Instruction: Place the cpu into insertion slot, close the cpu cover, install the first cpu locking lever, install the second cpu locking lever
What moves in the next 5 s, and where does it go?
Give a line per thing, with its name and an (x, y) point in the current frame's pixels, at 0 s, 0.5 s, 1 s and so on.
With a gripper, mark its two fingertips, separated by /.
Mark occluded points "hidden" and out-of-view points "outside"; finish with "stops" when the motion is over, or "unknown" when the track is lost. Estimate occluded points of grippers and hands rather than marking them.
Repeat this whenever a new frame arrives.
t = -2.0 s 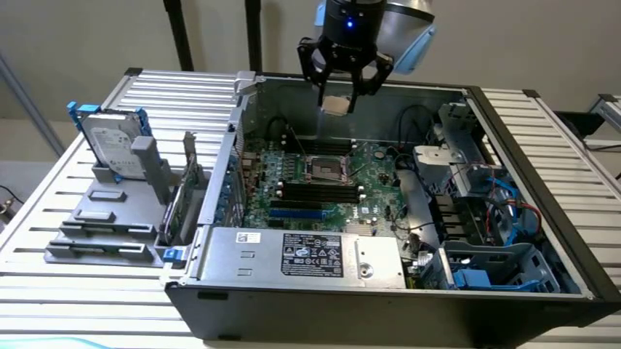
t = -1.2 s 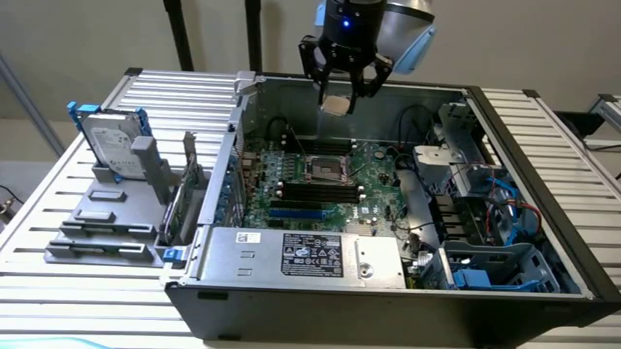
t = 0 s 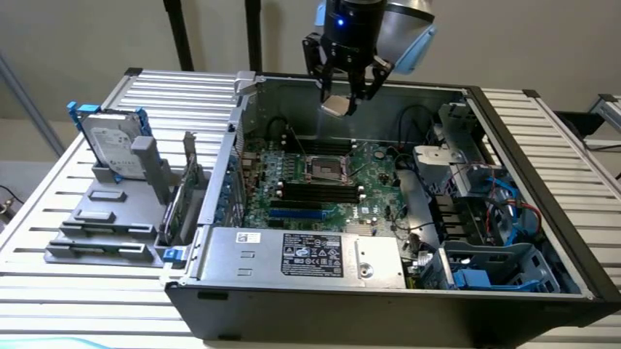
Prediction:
square silver CPU: (337, 106) (337, 106) (337, 107) (337, 107) (338, 108) (338, 110) (338, 113) (338, 116) (338, 118) stops
gripper: (350, 113)/(326, 103) (350, 114)/(327, 102) (350, 114)/(329, 102) (350, 115)/(330, 102) (349, 116)/(332, 102) (349, 119)/(333, 105) (348, 123)/(334, 108) (346, 126)/(335, 110) (345, 128)/(335, 113) (343, 131)/(336, 115) (341, 133)/(336, 117)

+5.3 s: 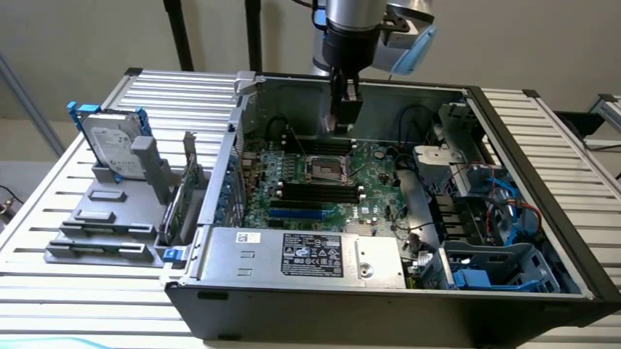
square silver CPU: (338, 124) (337, 128) (336, 133) (335, 137) (332, 142) (330, 146) (329, 150) (328, 154) (328, 157) stops
gripper: (340, 135)/(336, 118) (338, 138)/(336, 122) (337, 143)/(335, 126) (336, 147)/(333, 130) (333, 151)/(331, 134) (331, 155)/(329, 138) (330, 160)/(328, 143) (330, 164)/(328, 147) (329, 168)/(328, 151) stops

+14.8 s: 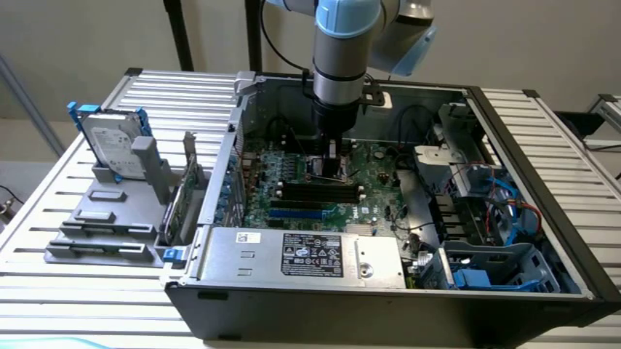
gripper: (327, 182)/(327, 163) (328, 178)/(327, 159) (325, 174)/(325, 155) (315, 169)/(315, 159) (303, 165)/(304, 162) (299, 163)/(299, 163) (299, 163)/(299, 163) (299, 163)/(299, 163) (300, 163)/(300, 163) (305, 163)/(305, 163) (314, 162)/(314, 162)

